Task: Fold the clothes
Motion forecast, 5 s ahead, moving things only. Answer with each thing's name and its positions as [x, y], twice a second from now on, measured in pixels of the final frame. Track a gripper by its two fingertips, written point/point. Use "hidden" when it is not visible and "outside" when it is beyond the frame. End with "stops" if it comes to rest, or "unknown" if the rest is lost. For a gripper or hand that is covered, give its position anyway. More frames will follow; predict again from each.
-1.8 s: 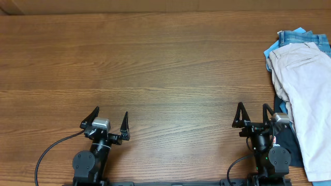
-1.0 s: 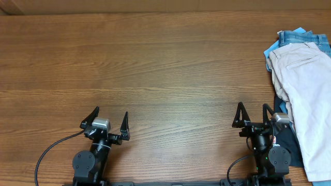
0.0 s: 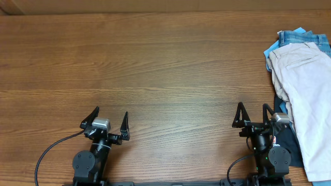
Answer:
robot's right gripper: [240, 103]/[264, 104] [237, 104]/[259, 104] [232, 107]/[244, 103] [250, 83]/[276, 84] [245, 53]/[272, 57] [252, 62]/[278, 58] [260, 67]/[284, 60] [266, 68]/[287, 62] [268, 69]/[287, 63] [271, 70]/[287, 64] [273, 68]/[286, 64]

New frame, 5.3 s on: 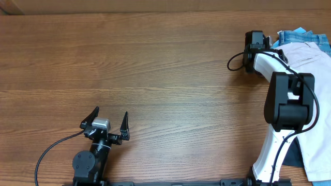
beige shorts: [309, 102] [309, 102] [309, 102] [309, 102] [309, 102] [309, 102] [308, 98] [299, 90] [267, 85] [211, 89] [174, 93]
robot's right gripper: [272, 67]/[287, 62] [268, 69]/[283, 63] [272, 70]/[287, 65] [269, 68]/[284, 63] [271, 67]/[281, 64] [279, 63]/[279, 63] [289, 50]/[290, 50] [263, 36]/[264, 36] [215, 43]/[215, 43] [140, 64]/[140, 64] [106, 86]/[115, 85]

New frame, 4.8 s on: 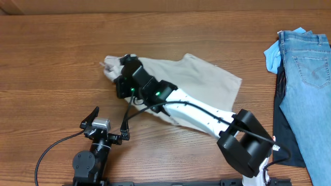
beige shorts: [178, 91] [167, 95] [167, 95] [167, 95] [167, 95] [167, 95] [167, 95] [167, 95] [167, 95] [166, 94] [164, 92]
robot's left gripper: [99, 108]/[126, 112] [99, 108]/[126, 112] [99, 108]/[126, 112] [99, 108]/[126, 112] [99, 108]/[126, 112] [99, 107]/[126, 112] [110, 106]/[136, 116] [117, 86]/[140, 91] [130, 99]/[135, 99] [130, 99]/[130, 99] [129, 101]/[129, 100]
robot's right gripper: [116, 82]/[117, 82] [120, 76]/[137, 74] [215, 59]/[238, 68] [220, 88]/[222, 89] [218, 94]/[218, 94] [217, 95]/[217, 95] [216, 96]/[217, 96] [216, 96]/[216, 96] [217, 96]/[217, 96] [218, 87]/[218, 87] [219, 75]/[219, 75]

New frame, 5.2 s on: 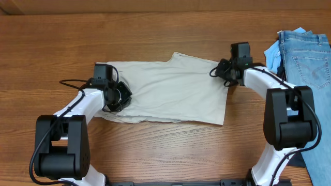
robot's left gripper: [130, 101]/[130, 101] [132, 101]/[132, 101] [126, 85]/[126, 85] [120, 86]/[121, 86] [111, 86]/[114, 84] [98, 80]/[103, 78] [114, 103]/[114, 103] [128, 117]/[128, 117] [124, 121]/[124, 121] [110, 126]/[110, 126] [103, 108]/[103, 108]
robot's right gripper: [221, 71]/[221, 71] [235, 62]/[235, 62] [220, 98]/[220, 98] [217, 110]/[217, 110] [218, 108]/[218, 108] [234, 85]/[235, 86] [228, 60]/[230, 61] [216, 64]/[216, 64] [217, 64]/[217, 64] [226, 64]/[226, 64] [239, 58]/[239, 58]

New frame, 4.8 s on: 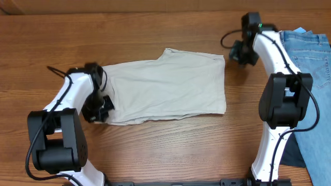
robot's left gripper: [103, 121]/[103, 121] [125, 101]/[126, 101] [143, 104]/[143, 104] [144, 119]/[144, 119] [134, 124]/[134, 124] [114, 126]/[114, 126] [120, 81]/[120, 81] [127, 84]/[127, 84] [123, 79]/[123, 79] [118, 74]/[123, 73] [90, 71]/[114, 64]
robot's right gripper: [238, 60]/[239, 60] [220, 72]/[220, 72] [188, 104]/[188, 104] [195, 113]/[195, 113] [204, 113]/[204, 113] [224, 108]/[224, 108] [222, 64]/[225, 65] [218, 54]/[220, 55] [217, 61]/[218, 62] [223, 61]/[226, 62] [232, 50]/[256, 58]

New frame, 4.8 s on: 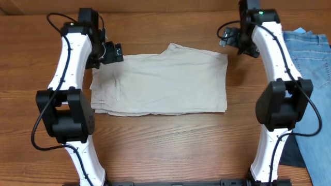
beige shorts: [161, 82] [161, 82] [161, 82] [161, 82] [164, 82] [148, 79] [129, 75] [144, 75] [157, 74] [162, 73] [150, 73]
robot's left gripper: [99, 66]/[122, 60] [73, 83]/[96, 72] [87, 92]/[102, 82] [94, 93]/[106, 84] [109, 91]/[109, 91] [81, 91]/[82, 91] [75, 65]/[75, 64] [122, 61]/[122, 60] [143, 58]/[144, 58] [146, 59]/[147, 59] [98, 59]/[99, 59]
robot's right gripper: [225, 45]/[247, 53] [236, 55]/[260, 64] [233, 52]/[257, 62] [233, 52]/[257, 62] [233, 52]/[257, 62] [229, 58]/[251, 67] [214, 57]/[235, 65] [205, 72]/[224, 79] [204, 78]/[223, 85] stops

